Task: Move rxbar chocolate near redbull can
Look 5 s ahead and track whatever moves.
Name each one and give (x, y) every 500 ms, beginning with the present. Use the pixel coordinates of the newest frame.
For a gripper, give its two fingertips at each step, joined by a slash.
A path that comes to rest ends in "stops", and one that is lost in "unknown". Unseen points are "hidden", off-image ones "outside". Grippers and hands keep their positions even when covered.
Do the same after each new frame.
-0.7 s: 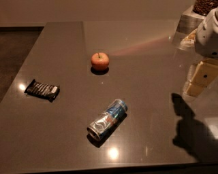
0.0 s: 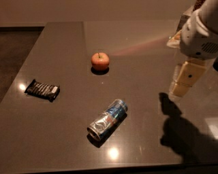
robot gripper: (174, 99)/(169, 45) (148, 100)/(143, 48) (124, 97)/(122, 48) (101, 94)/(104, 48) (83, 94)/(88, 49) (66, 96)/(74, 51) (54, 100)/(63, 57) (45, 104)/(55, 62) (41, 106)/(50, 65) (40, 105)/(46, 72) (44, 97)/(45, 84)

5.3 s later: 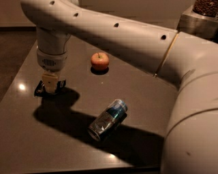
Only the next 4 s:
black rxbar chocolate bar: (50, 88) (74, 79) (92, 77) (107, 81) (118, 83) (127, 85) (131, 90) (133, 93) (135, 96)
robot gripper: (51, 92)/(52, 81) (73, 78)/(74, 71) (91, 75)/(92, 69) (108, 79)/(108, 73) (119, 82)/(119, 76) (129, 85)/(128, 78) (134, 90)/(134, 83) (134, 96)/(134, 88) (136, 100)/(136, 91)

